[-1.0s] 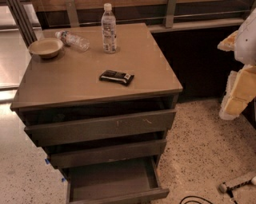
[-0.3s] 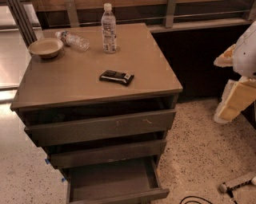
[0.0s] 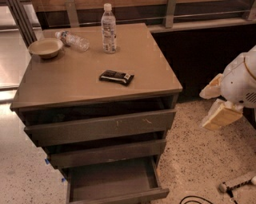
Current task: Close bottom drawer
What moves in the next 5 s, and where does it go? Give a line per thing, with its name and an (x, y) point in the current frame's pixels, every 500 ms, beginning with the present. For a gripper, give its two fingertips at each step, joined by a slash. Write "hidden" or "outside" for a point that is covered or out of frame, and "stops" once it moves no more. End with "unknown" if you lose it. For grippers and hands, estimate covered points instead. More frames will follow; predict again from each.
robot gripper with yellow fingers: (201, 95)/(203, 125) (186, 129)/(187, 141) (179, 147)/(180, 152) (172, 172)/(174, 176) (164, 189)/(166, 192) (161, 190)/(162, 193) (157, 190)/(159, 194) (152, 193)/(153, 197) (147, 196)/(148, 199) (143, 198)/(144, 201) (138, 202)/(139, 202)

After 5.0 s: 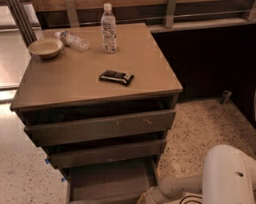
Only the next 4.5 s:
dark gray bottom drawer: (114, 182) (114, 182) (113, 180) (113, 176) (113, 176) (113, 175) (112, 172) (111, 169) stops
robot gripper with yellow fingers: (138, 202)/(139, 202) (135, 202)/(136, 202) (134, 196)/(135, 199) (134, 189)/(135, 192) (134, 188)/(135, 191) (133, 183)/(134, 186) (132, 177)/(133, 180) (131, 173)/(132, 176) (131, 171)/(132, 175) (134, 181)/(135, 184)

